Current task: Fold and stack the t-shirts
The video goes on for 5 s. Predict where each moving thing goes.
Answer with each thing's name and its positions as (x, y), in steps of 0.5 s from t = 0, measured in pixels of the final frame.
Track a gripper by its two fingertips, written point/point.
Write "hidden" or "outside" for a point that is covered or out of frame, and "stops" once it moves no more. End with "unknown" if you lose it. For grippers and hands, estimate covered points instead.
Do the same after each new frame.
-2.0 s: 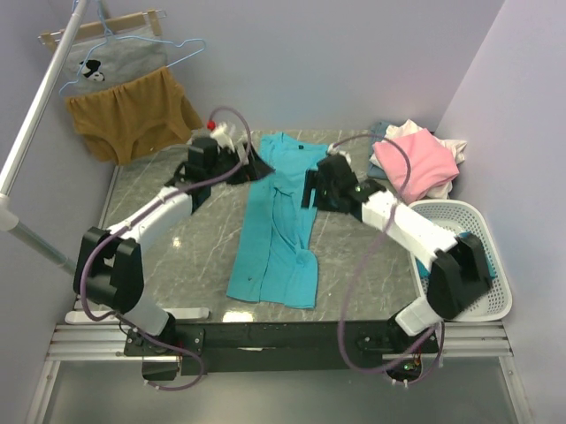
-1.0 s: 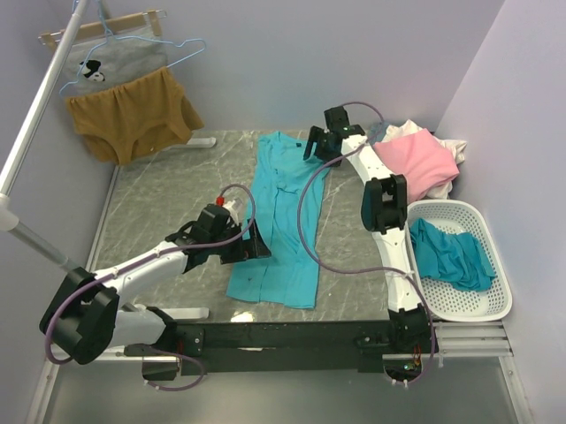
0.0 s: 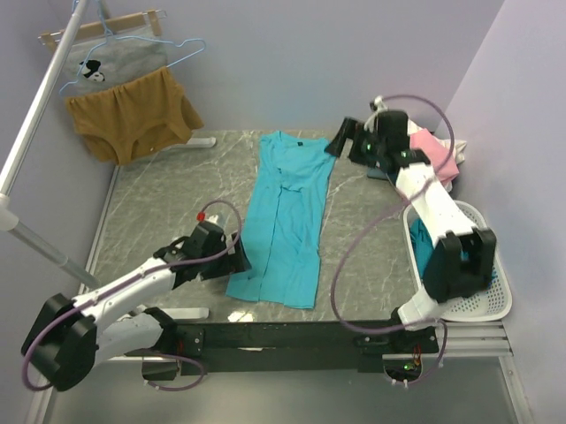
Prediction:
turquoise t-shirt: (283, 222) (283, 222) (283, 222) (283, 222) (288, 227) (287, 231) (287, 231) (287, 218) (287, 208) (287, 202) (287, 201)
robot's left gripper: (225, 272)/(251, 265) (226, 293)/(252, 284) (222, 287)/(247, 276) (235, 286)/(250, 280) (241, 299)/(241, 299) (241, 310)/(250, 306) (247, 309)/(247, 309) (248, 283)/(248, 283) (245, 236)/(245, 236) (248, 219)/(248, 219) (239, 216)/(264, 210)
robot's right gripper: (324, 150)/(348, 156) (310, 256)/(335, 259) (305, 291)/(330, 296) (303, 301)/(318, 303) (319, 308)/(319, 308) (315, 309)/(336, 315) (320, 312)/(320, 312) (315, 274)/(315, 274) (317, 245)/(317, 245) (318, 229)/(318, 229) (310, 217)/(331, 220)

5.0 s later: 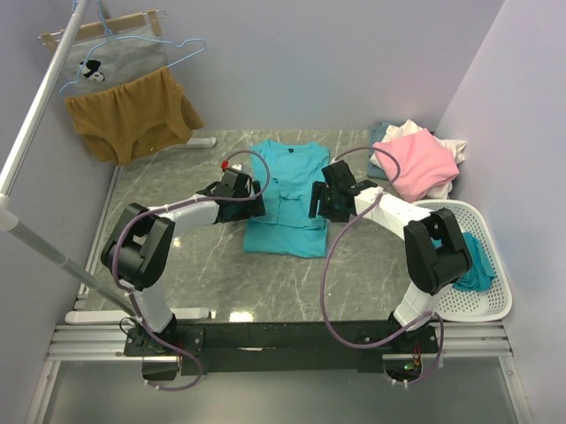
robot's left gripper: (238, 216)/(264, 211) (243, 215)/(268, 210) (248, 224)/(273, 219) (253, 213)/(278, 208) (254, 199)/(278, 193) (236, 209)/(261, 202) (235, 242)/(258, 236) (246, 250)/(262, 246) (255, 251)/(255, 251) (246, 260)/(257, 257) (256, 255)/(262, 254)
robot's right gripper: (310, 216)/(331, 219) (302, 219)/(323, 223) (304, 221)/(325, 225) (301, 223)/(321, 227) (300, 195)/(320, 199) (319, 212)/(341, 215) (319, 245)/(339, 249) (309, 243)/(325, 248) (317, 249)/(317, 249) (322, 251)/(333, 255) (319, 249)/(332, 255)

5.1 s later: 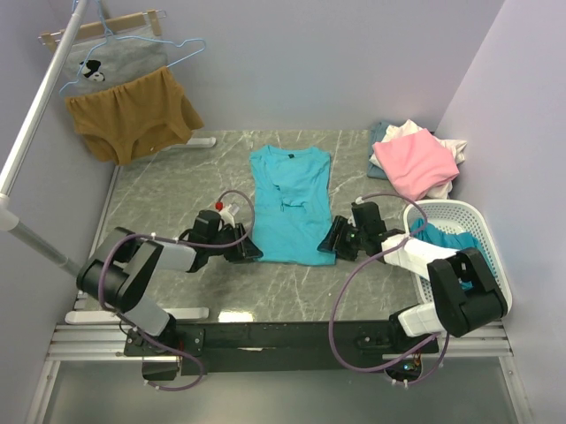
turquoise t-shirt: (291, 206) (294, 215) (293, 233) (290, 215) (291, 205) (290, 197) (290, 197) (290, 197) (289, 195) stops
robot's left gripper: (258, 255)/(262, 254) (263, 267)/(263, 267) (257, 281)/(257, 281) (259, 241)/(259, 241) (260, 187)/(260, 187) (238, 176)/(260, 169) (254, 167)/(274, 162) (269, 187)/(287, 181) (266, 171)/(283, 164) (253, 172)/(270, 165) (249, 166)/(267, 159)
robot's right gripper: (318, 249)/(331, 255) (329, 262)/(329, 262) (331, 279)/(331, 279) (323, 226)/(323, 226) (317, 186)/(317, 186) (314, 164)/(332, 171) (308, 165)/(327, 171) (300, 172)/(318, 178) (296, 152)/(314, 158) (313, 155)/(330, 162) (316, 166)/(334, 170)

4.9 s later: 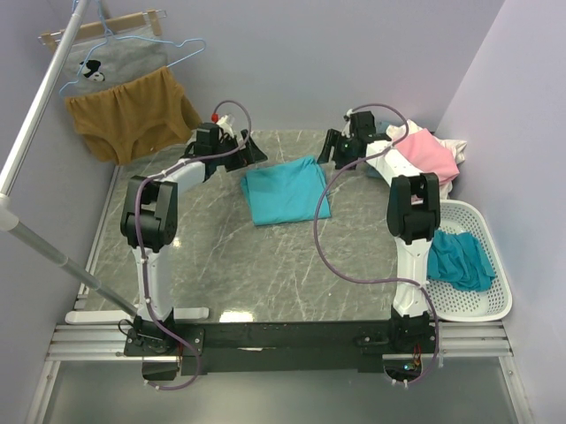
turquoise t-shirt: (286, 193) (286, 193) (286, 193) (288, 198) (288, 199) (289, 199) (290, 202) stops
robot's left gripper: (249, 164)/(267, 157) (251, 176)/(269, 169) (251, 179)/(269, 173) (254, 179)/(271, 174) (245, 188)/(264, 182) (257, 194)/(275, 189) (259, 199)/(265, 196) (250, 197)/(262, 191) (261, 193)/(274, 188) (256, 182)/(272, 177) (252, 177)/(268, 172)
robot's right gripper: (317, 162)/(334, 167) (310, 172)/(326, 175) (315, 180)/(316, 180) (318, 182)/(330, 188) (319, 179)/(331, 185) (308, 187)/(321, 192) (314, 196)/(314, 196) (320, 188)/(332, 194) (321, 193)/(335, 199) stops

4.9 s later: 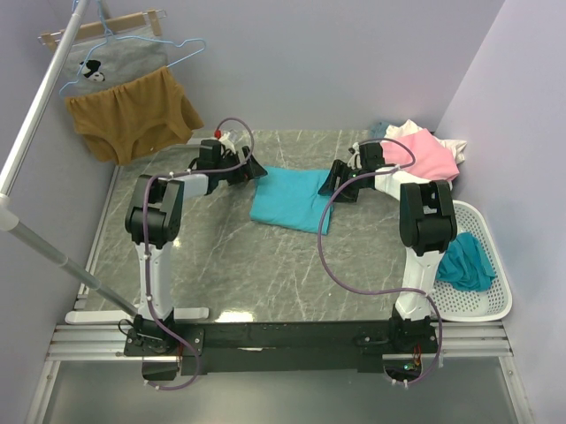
turquoise t-shirt: (293, 200) (296, 201) (292, 203) (286, 206) (286, 206) (282, 208) (297, 191) (364, 158) (401, 153) (403, 160) (406, 158)
robot's left gripper: (251, 177)/(267, 172) (270, 181)/(278, 178) (273, 186)/(273, 186) (256, 192)/(262, 189) (253, 194)/(262, 188) (261, 196)/(267, 193) (258, 196)/(272, 188) (257, 180)/(271, 173) (258, 183)/(272, 176) (259, 189)/(273, 182) (255, 183)/(277, 181)
robot's right gripper: (318, 193)/(333, 199) (316, 193)/(331, 200) (316, 194)/(325, 198) (309, 194)/(320, 200) (315, 197)/(329, 202) (296, 204)/(301, 206) (307, 190)/(308, 191) (376, 121)/(377, 122) (416, 155)/(420, 159) (415, 157)/(436, 179) (379, 182)/(406, 198)

